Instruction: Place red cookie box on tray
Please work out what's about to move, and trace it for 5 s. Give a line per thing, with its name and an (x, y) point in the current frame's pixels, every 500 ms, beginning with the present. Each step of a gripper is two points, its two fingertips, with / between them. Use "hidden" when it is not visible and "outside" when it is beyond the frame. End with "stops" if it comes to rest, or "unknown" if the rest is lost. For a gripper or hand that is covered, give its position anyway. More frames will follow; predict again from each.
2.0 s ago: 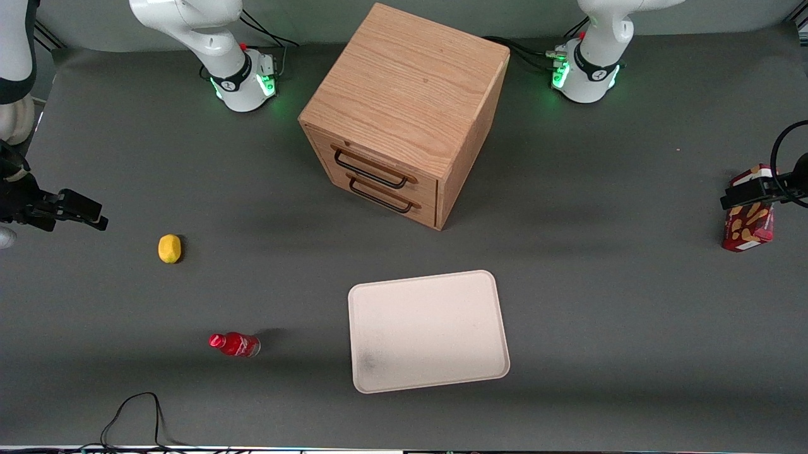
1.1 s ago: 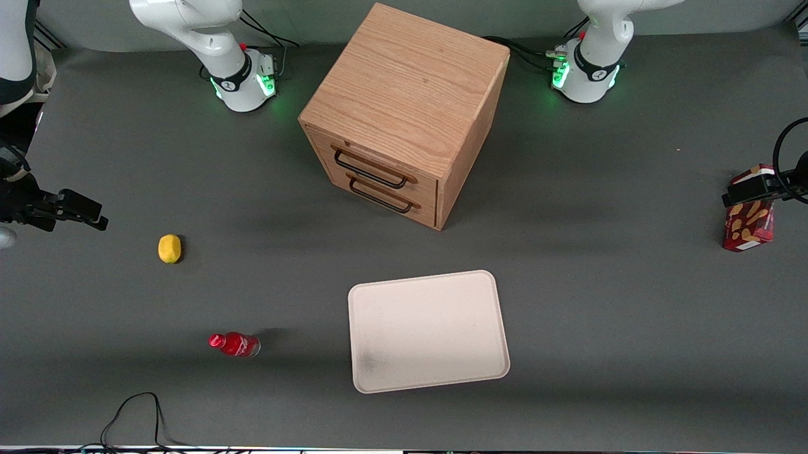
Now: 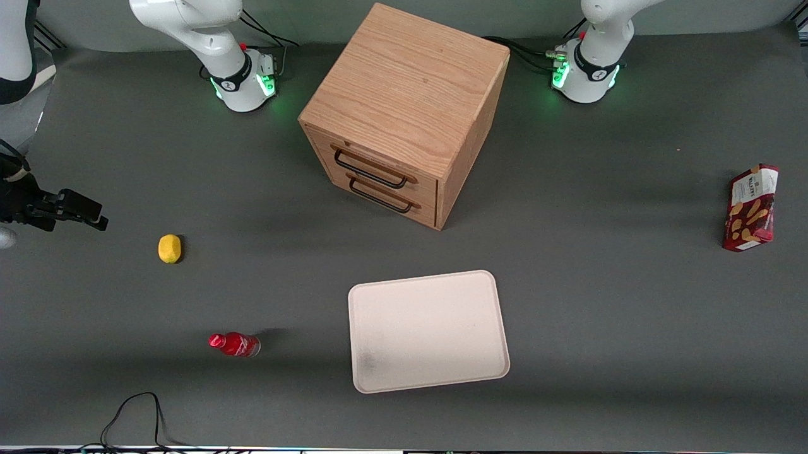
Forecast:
red cookie box: (750, 208) (750, 208) (750, 208) (750, 208) (750, 208) (750, 208) (751, 208) (758, 209) (786, 208) (805, 195) (805, 178)
gripper: outside outside outside (781, 187)/outside (753, 192)/(792, 205) (741, 201)/(776, 214) (747, 206)/(764, 212) (756, 209)/(758, 210) (794, 208)/(795, 209) outside outside

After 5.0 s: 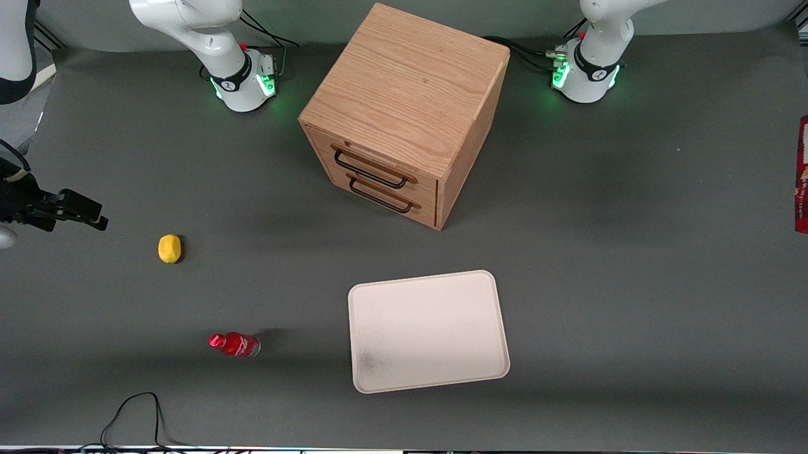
red cookie box: (805, 177) (721, 229) (636, 282) (559, 320) (513, 327) (488, 322) stops
gripper: outside (766, 204)/(769, 204) (642, 285)/(644, 284) (557, 324)/(559, 324) (511, 328)/(513, 327) (489, 325)/(490, 324) (488, 326)/(491, 325) (477, 329)/(506, 323) (495, 315)/(534, 305) (586, 286)/(632, 279) (700, 243)/(753, 238)

